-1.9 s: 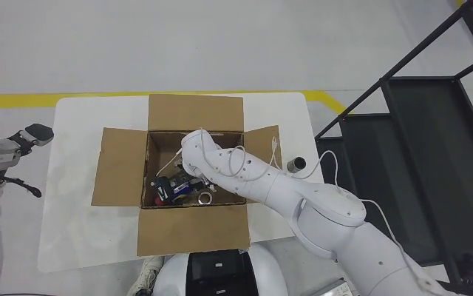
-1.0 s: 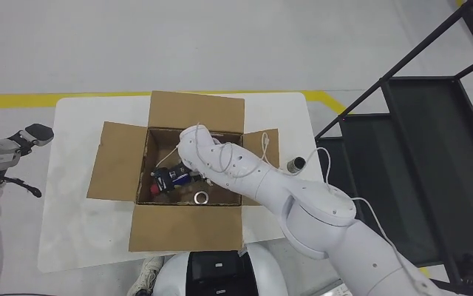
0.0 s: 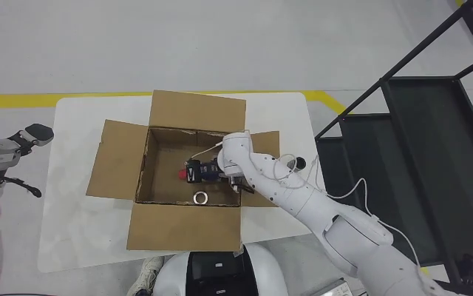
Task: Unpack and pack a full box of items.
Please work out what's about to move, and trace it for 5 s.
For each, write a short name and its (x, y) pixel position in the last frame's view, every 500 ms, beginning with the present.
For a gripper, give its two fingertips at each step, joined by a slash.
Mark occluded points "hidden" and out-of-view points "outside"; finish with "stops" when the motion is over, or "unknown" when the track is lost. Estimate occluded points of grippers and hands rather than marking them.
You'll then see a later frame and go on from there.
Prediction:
blue spray can with red cap: (204, 172) (200, 172) (195, 173) (192, 169) (189, 166) (187, 163) (187, 163) (192, 161) (206, 155) (220, 149) (234, 146)
robot's right gripper: (219, 182)/(218, 158) (212, 191)/(207, 152) (207, 193)/(202, 155) (207, 184)/(205, 166) (195, 173)/(194, 153) (195, 175)/(195, 153) (195, 175)/(195, 153) (195, 175)/(195, 153) (195, 175)/(195, 153) (199, 173)/(200, 148) (232, 161)/(240, 133)

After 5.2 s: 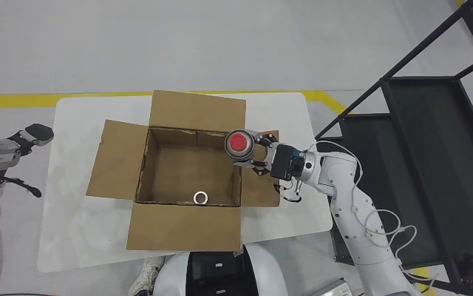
blue spray can with red cap: (240, 145) (245, 144) (318, 139) (318, 139) (335, 141) (332, 152) (329, 153) (332, 165) (333, 174) (328, 177) (319, 178)
robot's right gripper: (232, 161)/(240, 133) (235, 160)/(243, 132) (303, 152)/(315, 124) (303, 152)/(315, 124) (321, 151)/(333, 127) (321, 155)/(334, 141) (318, 156)/(331, 143) (319, 165)/(333, 151) (321, 179)/(336, 165) (318, 181)/(332, 168) (306, 180)/(319, 169)

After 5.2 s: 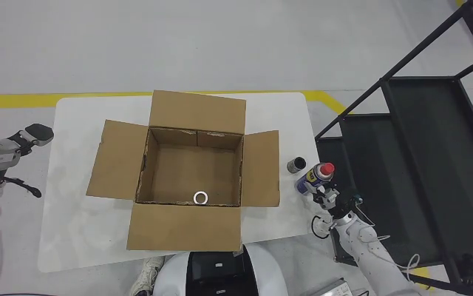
robot's right gripper: (305, 180)/(318, 170) (304, 178)/(317, 169) (298, 187)/(322, 169) (310, 190)/(340, 166) (307, 183)/(342, 152) (306, 183)/(341, 151) (291, 174)/(327, 136) (286, 173)/(321, 134) (277, 174)/(311, 132) (248, 192)/(267, 142) (245, 189)/(264, 139)

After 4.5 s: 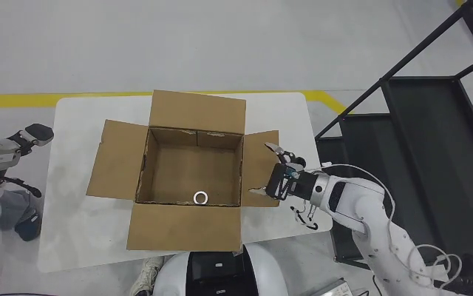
robot's right gripper: (248, 192)/(267, 142) (245, 189)/(264, 139) (217, 198)/(229, 149) (208, 194)/(221, 146) (208, 194)/(221, 146) (208, 194)/(221, 146) (208, 194)/(221, 146) (204, 197)/(213, 150) (201, 197)/(208, 156) stops

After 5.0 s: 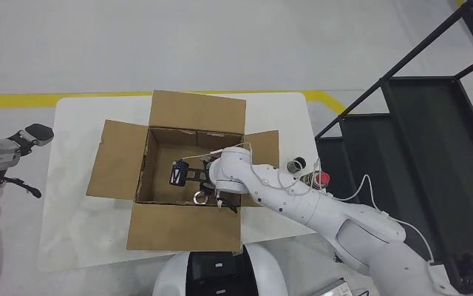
robot's right gripper: (200, 198)/(207, 157) (200, 195)/(203, 170) (198, 198)/(200, 180) (201, 198)/(202, 186) (199, 182)/(199, 182) (198, 165)/(198, 164) (199, 164)/(199, 164) (199, 164)/(199, 164) (199, 164)/(199, 164) (199, 164)/(199, 164) (200, 161)/(201, 160)

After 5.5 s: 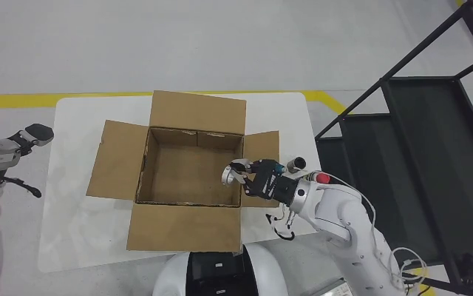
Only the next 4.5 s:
white tape roll: (228, 175) (248, 182) (285, 208) (288, 218) (284, 217) stops
robot's right gripper: (228, 167)/(228, 166) (237, 171)/(237, 170) (292, 197)/(293, 196) (284, 213)/(284, 213) (286, 216)/(286, 215) (280, 214)/(285, 207) (274, 235)/(295, 199) (278, 243)/(296, 197) (283, 244)/(301, 194) (277, 244)/(294, 195)

